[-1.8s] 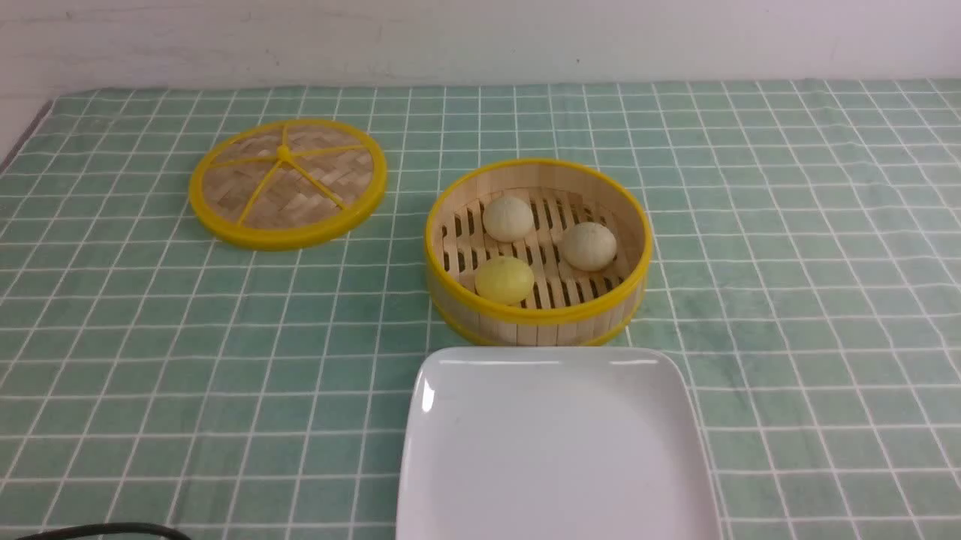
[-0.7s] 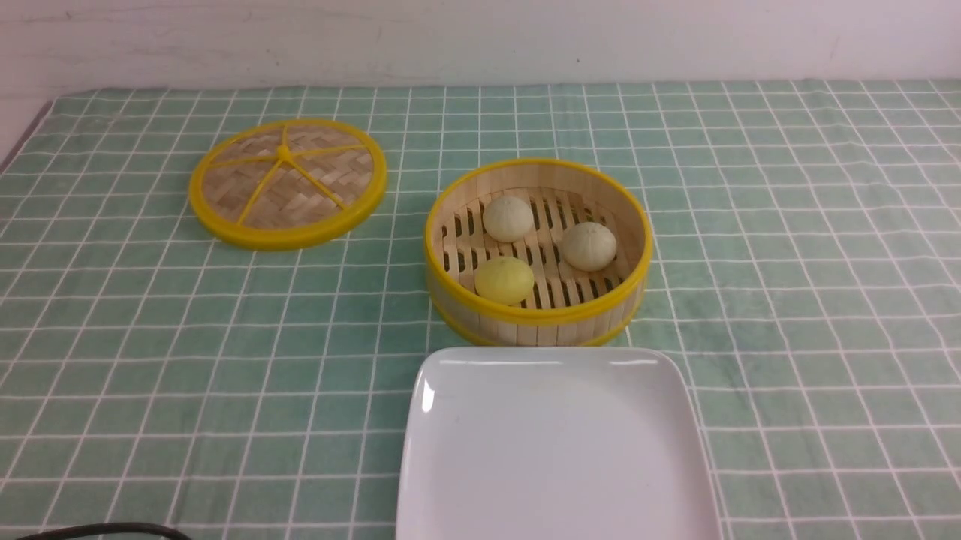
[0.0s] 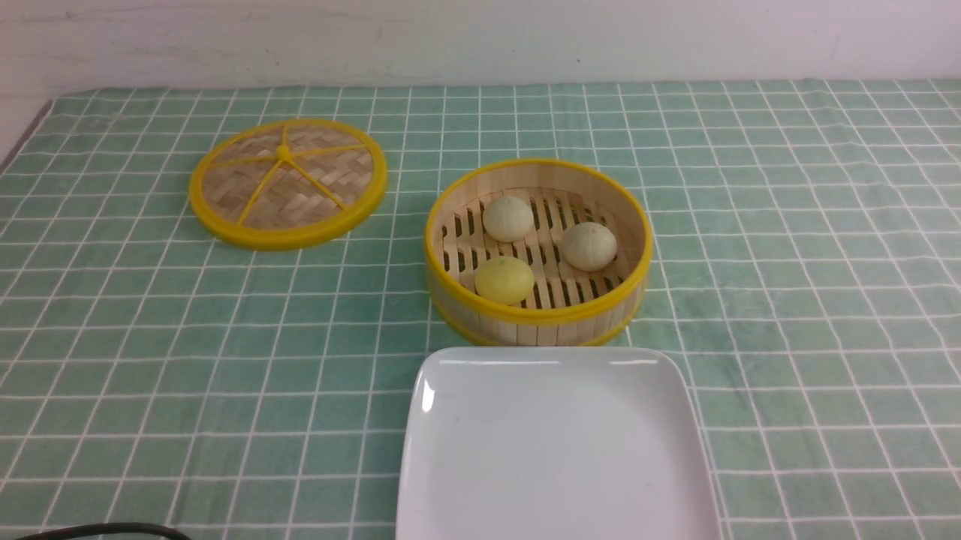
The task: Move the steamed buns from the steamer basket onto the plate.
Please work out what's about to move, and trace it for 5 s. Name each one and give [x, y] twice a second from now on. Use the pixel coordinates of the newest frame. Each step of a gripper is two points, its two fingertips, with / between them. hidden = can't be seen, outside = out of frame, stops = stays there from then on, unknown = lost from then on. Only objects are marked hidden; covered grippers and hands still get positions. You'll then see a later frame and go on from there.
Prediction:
robot's left gripper: outside outside outside outside outside outside outside/[4, 453] outside/[6, 395] [25, 359]/[93, 339] [102, 373]/[165, 366] [110, 378]/[173, 374]
robot's right gripper: outside outside outside outside outside outside outside outside [855, 122]/[890, 105] [709, 104]/[738, 93] [618, 217]/[645, 196]

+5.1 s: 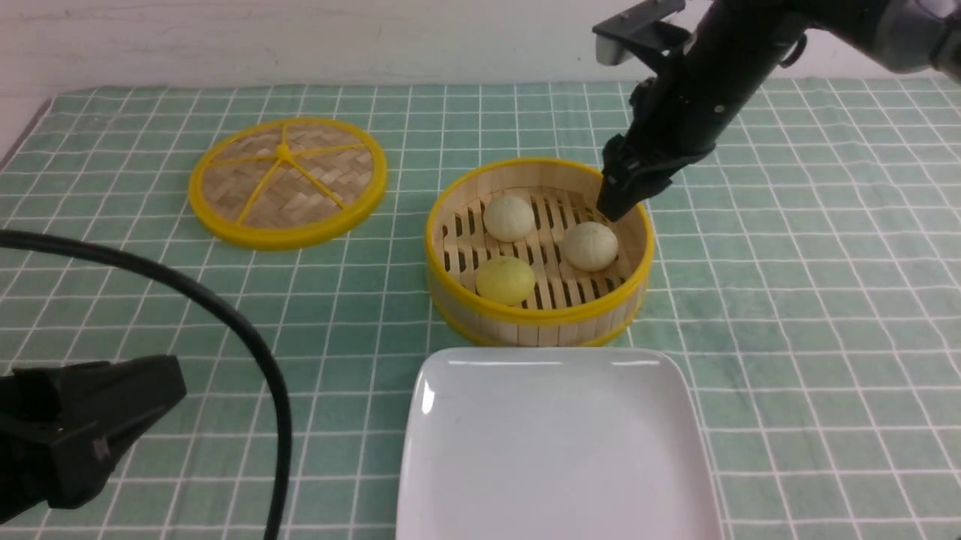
white steamed bun: [589, 246] [589, 246] [589, 246] [589, 246] [589, 246] [589, 249] [586, 252] [589, 247] [590, 246] [600, 166] [628, 54]
robot's left gripper: [112, 378]/[174, 375] [122, 385]/[183, 382] [120, 383]/[182, 380] [117, 378]/[177, 374] [117, 378]/[177, 373] [110, 368]/[171, 363] [110, 368]/[171, 363] [110, 368]/[171, 363] [110, 368]/[170, 363] [110, 368]/[170, 363] [98, 353]/[159, 347]
robot's right gripper: [606, 214]/[634, 193] [575, 226]/[601, 207] [576, 232]/[597, 217] [572, 232]/[594, 219] [572, 232]/[595, 220] [578, 237]/[590, 231] [571, 246]/[610, 225] [577, 238]/[600, 226] [579, 236]/[596, 227] [589, 202]/[590, 201] [633, 4]/[635, 3]

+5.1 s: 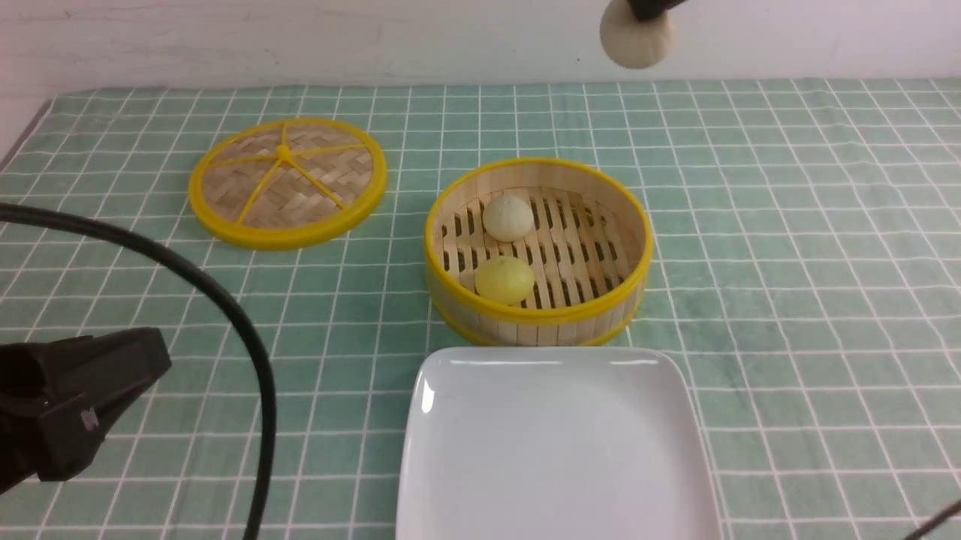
white steamed bun: [635, 33] [697, 262] [652, 423] [633, 413] stops
robot's left gripper: [98, 353]/[159, 346] [97, 352]/[158, 345] [97, 352]/[159, 346] [104, 360]/[165, 355] [108, 357]/[168, 351] [219, 324]/[263, 324] [229, 221]/[267, 223] [351, 154]/[388, 167] [446, 214]/[483, 225] [470, 255]/[509, 266] [506, 256]/[544, 271]
robot's right gripper: [641, 9]/[643, 8] [694, 225]/[696, 225] [644, 405]/[645, 405] [628, 399]/[633, 393] [608, 350]/[638, 321] [611, 112]/[646, 75] outside outside stops

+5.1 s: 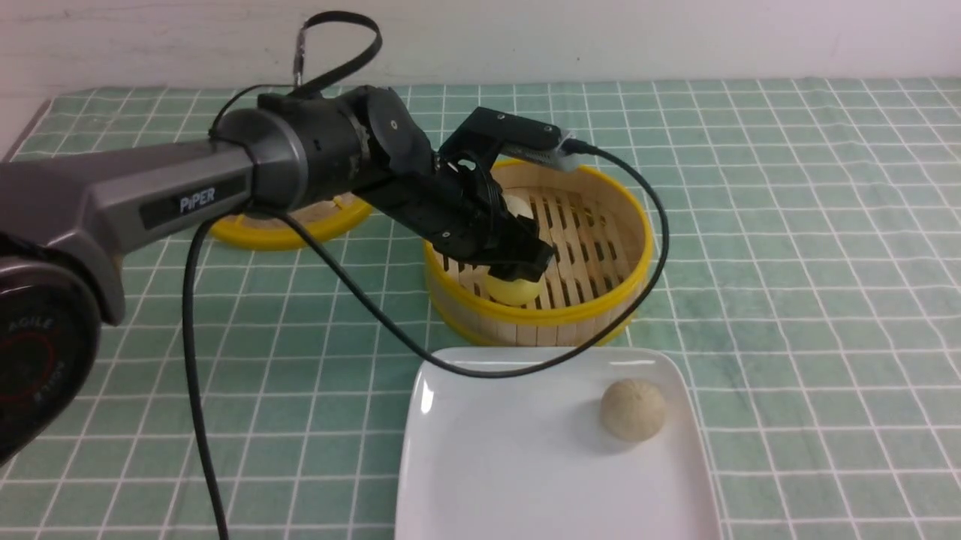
yellow steamed bun: [514, 280] [510, 247] [497, 210] [476, 255] [519, 398] [522, 420] [525, 443] stops
robot's left gripper: [506, 256]/[542, 271] [511, 274]/[529, 282] [509, 171]/[511, 172] [467, 241]/[469, 242] [548, 384]/[550, 385] [548, 401]/[550, 402] [538, 387]/[559, 401] [527, 219]/[562, 243] [423, 144]/[470, 158] [456, 180]/[497, 194] [488, 181]/[526, 199]

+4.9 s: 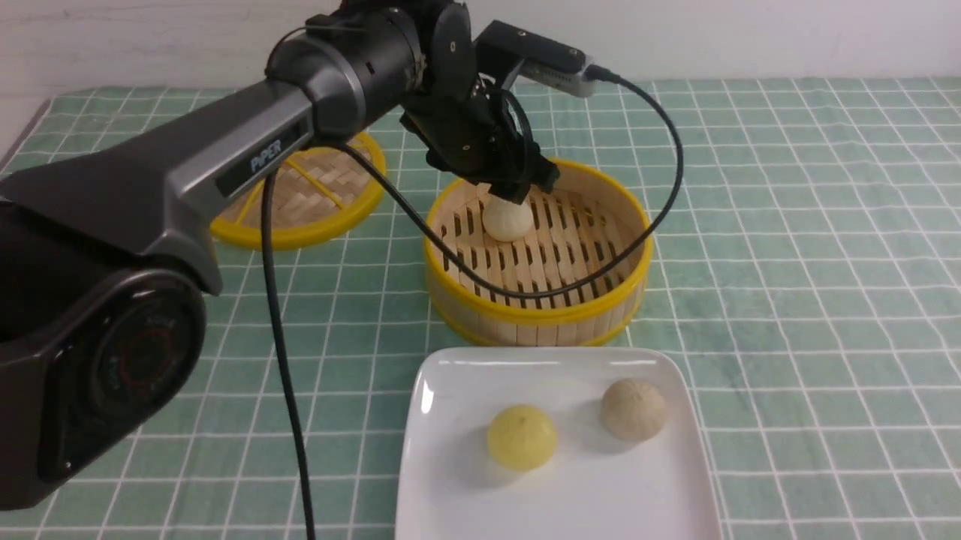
white steamed bun: [508, 218] [508, 218] [491, 188] [448, 114] [420, 63] [442, 122] [437, 270] [432, 418] [445, 418] [446, 412] [446, 429]
robot's left gripper: [487, 176]/[526, 194] [494, 197]/[530, 215] [497, 211]/[528, 226] [482, 182]/[484, 183] [390, 5]/[394, 7] [420, 157]/[424, 158] [395, 390]/[399, 392] [426, 435]/[429, 437] [436, 420]/[441, 422] [440, 395]/[451, 400] [422, 390]/[463, 410]

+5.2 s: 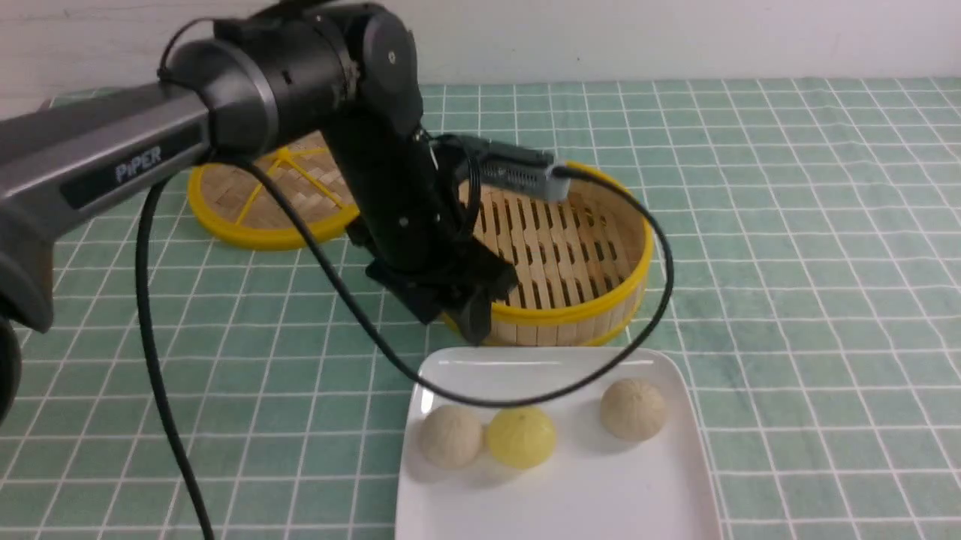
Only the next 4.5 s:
robot's left gripper: [435, 327]/[479, 347] outside outside outside outside outside outside outside outside outside

